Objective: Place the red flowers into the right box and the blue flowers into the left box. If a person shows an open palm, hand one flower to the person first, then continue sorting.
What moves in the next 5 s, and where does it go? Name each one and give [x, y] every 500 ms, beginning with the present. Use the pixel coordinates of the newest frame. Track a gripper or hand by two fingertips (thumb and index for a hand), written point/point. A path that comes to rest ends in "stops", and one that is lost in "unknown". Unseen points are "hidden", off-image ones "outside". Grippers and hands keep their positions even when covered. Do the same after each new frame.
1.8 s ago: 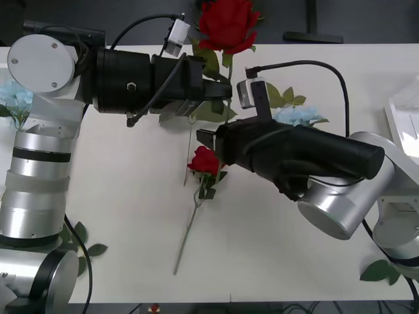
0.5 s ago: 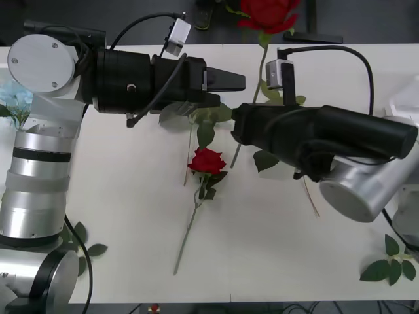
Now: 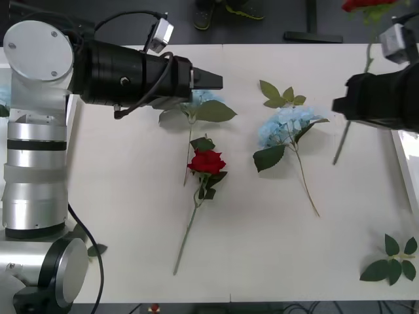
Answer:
blue hydrangea: [194, 119] [194, 119] [194, 119] [194, 119] [192, 119] [189, 118] stops
blue hydrangea: [291, 148] [291, 148] [291, 148] [291, 148] [291, 148] [291, 148] [291, 148] [291, 148] [291, 148] [291, 148] [300, 138]
left gripper: [222, 82]/[192, 98] [191, 106]/[169, 108] [197, 125]/[173, 122] [195, 136]/[173, 132] [192, 138]/[175, 135] [188, 138]/[177, 137] [183, 139]/[179, 138] stops
right gripper: [333, 107]/[339, 105] outside outside outside outside outside [413, 135]/[418, 130] [340, 156]/[355, 147] [302, 166]/[322, 157] [287, 169]/[311, 162] [303, 158]/[310, 156]
human hand: outside outside outside outside outside outside outside [172, 80]/[216, 127] [173, 74]/[218, 123] [175, 63]/[221, 115] [176, 61]/[222, 114]

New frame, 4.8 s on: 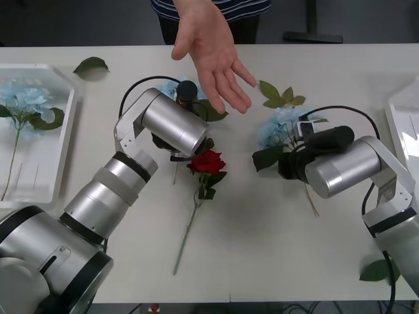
blue hydrangea: [186, 118] [186, 118] [186, 118] [185, 117] [184, 117] [184, 116] [184, 116] [184, 116] [182, 118] [159, 113] [102, 98]
blue hydrangea: [291, 148] [314, 124] [335, 90] [345, 19] hidden hidden [298, 1] hidden hidden hidden hidden
left gripper: [183, 139]/[179, 138] [183, 139]/[179, 138] [183, 139]/[179, 138] [182, 138]/[178, 137] [182, 137]/[177, 136] [181, 137]/[177, 136] [181, 137]/[177, 136] [181, 137]/[177, 136] [180, 137]/[176, 136] [157, 131]/[152, 131] [101, 116]/[96, 115]
right gripper: [295, 166]/[301, 164] [316, 145]/[322, 143] [335, 112]/[341, 109] [347, 30]/[351, 26] outside outside outside outside outside outside outside
human hand: [175, 59]/[222, 113] [176, 65]/[222, 117] [177, 71]/[222, 121] [179, 77]/[224, 125] [238, 56]/[272, 72] [297, 33]/[321, 18] outside outside outside outside outside

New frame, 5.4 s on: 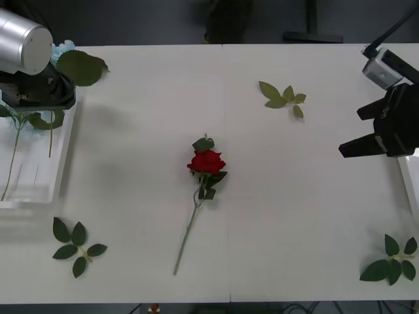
blue hydrangea: [57, 86] [40, 83] [9, 95] [2, 108] [3, 123] [3, 130] stops
left gripper: [56, 103]/[50, 103] [39, 100]/[33, 99] outside outside outside outside [55, 148]/[31, 134] [75, 149]/[51, 135] [104, 159]/[79, 144] [146, 182]/[122, 165] [177, 194]/[153, 177]
right gripper: [340, 151]/[359, 114] [310, 171]/[327, 133] [303, 191]/[317, 151] [302, 198]/[313, 159] stops
human hand: outside outside outside outside outside [198, 2]/[209, 5] [163, 41]/[198, 69] [147, 62]/[200, 108] [150, 58]/[202, 104] [153, 57]/[202, 101] [154, 54]/[203, 98]

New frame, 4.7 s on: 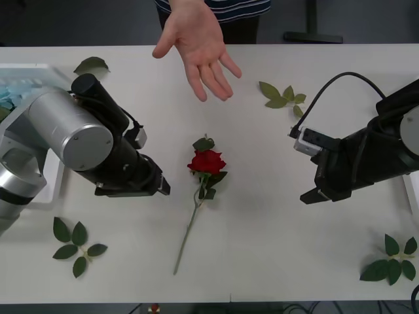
red rose: [201, 196] [201, 196] [201, 196] [201, 196] [198, 196] [184, 184] [166, 168] [138, 164] [149, 169] [180, 152] [226, 117]
small green leaf sprig: [204, 145] [204, 145] [204, 145] [204, 145] [203, 145] [199, 134] [194, 121] [191, 112] [191, 112] [191, 112] hidden
left gripper: [168, 192]/[143, 174] [183, 196]/[160, 179] [199, 199]/[176, 184] [204, 204]/[183, 191] [198, 201]/[190, 197] [182, 189]/[178, 186] [166, 175]/[162, 172] [136, 173]/[132, 169] [138, 181]/[134, 176] [165, 170]/[162, 166] [214, 143]/[213, 138]
right gripper: [301, 199]/[313, 160] [301, 199]/[313, 160] [301, 199]/[313, 160] [301, 199]/[313, 160] [301, 199]/[313, 160] [301, 199]/[313, 160] [301, 199]/[313, 160] [301, 199]/[313, 160] [299, 204]/[309, 165] [330, 179]/[340, 149] [380, 147]/[385, 131]
human hand: [155, 56]/[204, 100] [154, 53]/[202, 96] [152, 50]/[200, 92] [147, 48]/[195, 90] [146, 49]/[194, 90] [147, 50]/[195, 90] [148, 50]/[197, 90] [152, 50]/[201, 89] [154, 50]/[203, 89] [151, 51]/[200, 91] [146, 53]/[194, 92]

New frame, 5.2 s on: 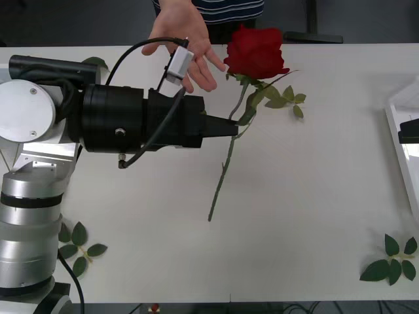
red rose: [247, 101] [272, 80] [283, 71] [286, 70] [296, 67] [305, 65] [328, 58] [389, 41] hidden hidden hidden
left gripper: [238, 131]/[236, 126] [268, 111]/[266, 105] [284, 97]/[282, 93] [285, 96]/[282, 93] [289, 91]/[279, 96] [292, 86]/[276, 100] [296, 82]/[273, 103] [301, 78]/[271, 104] stops
right gripper: [399, 137]/[401, 127] [340, 159]/[357, 162] [290, 156]/[312, 161] [251, 150]/[275, 157] [261, 139]/[278, 145] [270, 128]/[281, 132] [294, 112]/[299, 116] [359, 85]/[363, 88] outside outside outside
human hand: [144, 54]/[191, 92] [143, 56]/[186, 90] [147, 58]/[188, 90] [149, 57]/[189, 88] [156, 53]/[197, 83] [163, 48]/[204, 78] [171, 44]/[213, 74] [192, 35]/[236, 67] [228, 18]/[261, 54] outside outside

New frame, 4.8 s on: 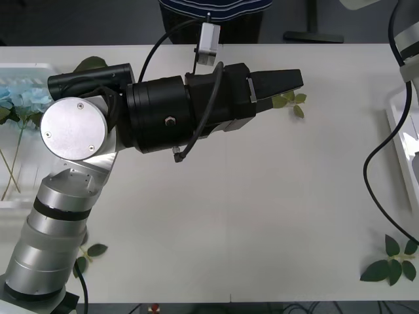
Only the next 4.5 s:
left gripper: [302, 78]/[272, 103] [302, 78]/[272, 103] [298, 87]/[268, 110] [234, 120]/[208, 105] [199, 122]/[184, 87] [176, 122]/[165, 83] [153, 122]/[147, 80] [134, 122]/[132, 77] stops
right gripper: outside outside outside outside outside outside outside [322, 171]/[331, 124] [318, 163]/[329, 117] [315, 157]/[327, 111]

